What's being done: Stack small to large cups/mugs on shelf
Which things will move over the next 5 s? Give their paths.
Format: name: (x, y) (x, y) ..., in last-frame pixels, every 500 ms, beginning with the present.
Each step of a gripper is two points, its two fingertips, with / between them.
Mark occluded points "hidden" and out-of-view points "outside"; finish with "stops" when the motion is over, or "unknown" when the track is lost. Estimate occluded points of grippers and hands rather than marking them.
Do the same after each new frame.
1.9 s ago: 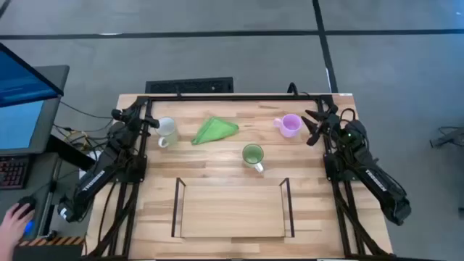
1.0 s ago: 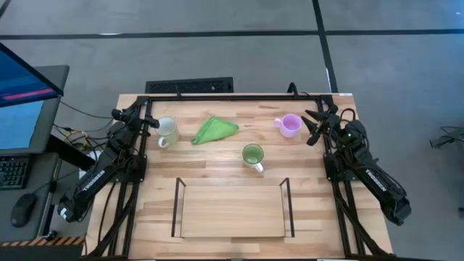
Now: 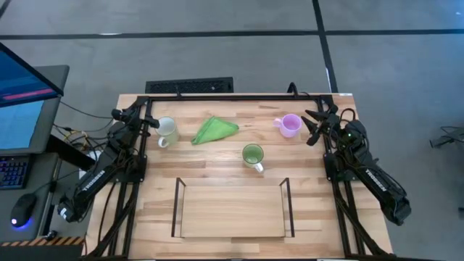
robot's left gripper: (138, 101)/(149, 104) (138, 101)/(149, 104) (138, 101)/(149, 104) (138, 101)/(149, 104) (138, 101)/(149, 104) (138, 101)/(149, 104) (136, 101)/(148, 103) (137, 101)/(148, 103) (137, 101)/(148, 103) (138, 101)/(148, 102) (156, 104)/(164, 111)

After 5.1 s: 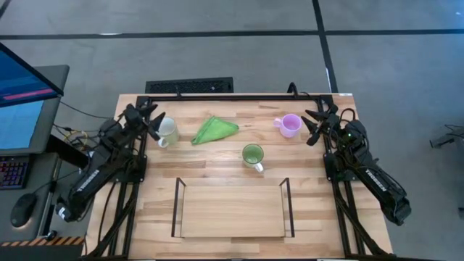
robot's left gripper: (158, 104)/(164, 111) (159, 100)/(166, 105) (150, 111)/(159, 115) (152, 119)/(162, 122) (153, 123)/(162, 128) (155, 124)/(163, 129) (159, 125)/(161, 126) (161, 127)/(162, 127) (163, 128)/(164, 128) stops

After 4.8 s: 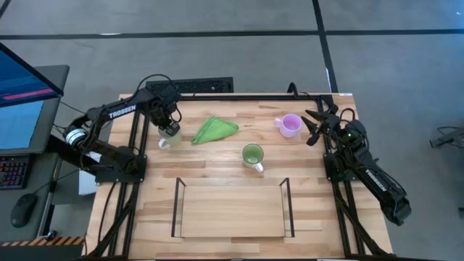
white mug: (170, 133) (172, 131) (182, 122) (194, 135) (206, 171) (207, 189) (209, 204) (210, 209) stops
robot's left gripper: (165, 126)/(165, 127) (167, 126)/(167, 126) (176, 111)/(176, 111) (186, 126)/(186, 126) (198, 163)/(198, 163) (199, 182)/(199, 182) (201, 199)/(201, 199) (201, 201)/(202, 201) (201, 203)/(202, 203) (199, 207)/(200, 207) (197, 207)/(198, 207)

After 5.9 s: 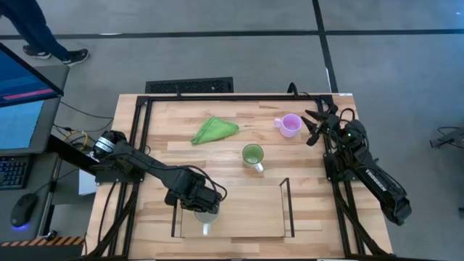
robot's left gripper: (197, 208)/(198, 208) (196, 208)/(199, 209) (194, 207)/(202, 209) (197, 189)/(205, 190) (193, 133)/(199, 140) (168, 118)/(175, 124) (163, 124)/(169, 130) (182, 130)/(186, 137) (177, 108)/(182, 113) (169, 108)/(174, 113) (166, 113)/(172, 118)

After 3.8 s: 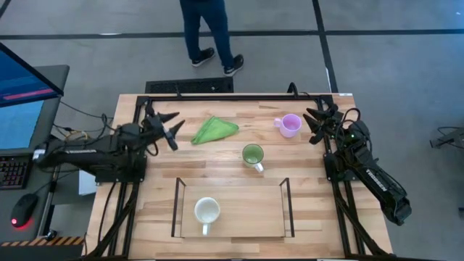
robot's left gripper: (179, 113)/(184, 119) (173, 108)/(179, 113) (167, 111)/(172, 116) (166, 114)/(171, 119) stops
robot's right gripper: (304, 114)/(307, 109) (303, 115)/(306, 110) (302, 116)/(305, 111) (302, 116)/(305, 111) (300, 125)/(301, 119) (286, 129)/(286, 122) (265, 145)/(262, 138) (252, 144)/(249, 136) (253, 148)/(250, 141) (250, 147)/(247, 140) (247, 148)/(244, 141)

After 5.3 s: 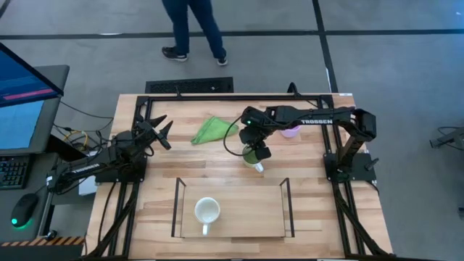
green and white mug: (253, 157) (253, 157) (253, 157) (253, 157) (253, 156) (253, 155) (253, 155) (251, 154) (247, 163) (246, 188) (246, 195)
robot's right gripper: (247, 148)/(245, 141) (249, 149)/(247, 142) (248, 153)/(246, 146) (247, 152)/(244, 145) (246, 152)/(245, 145) (248, 152)/(246, 146) (247, 150)/(246, 148) (248, 147)/(247, 146) (244, 154)/(244, 154) (244, 177)/(244, 176) (245, 184)/(245, 183)

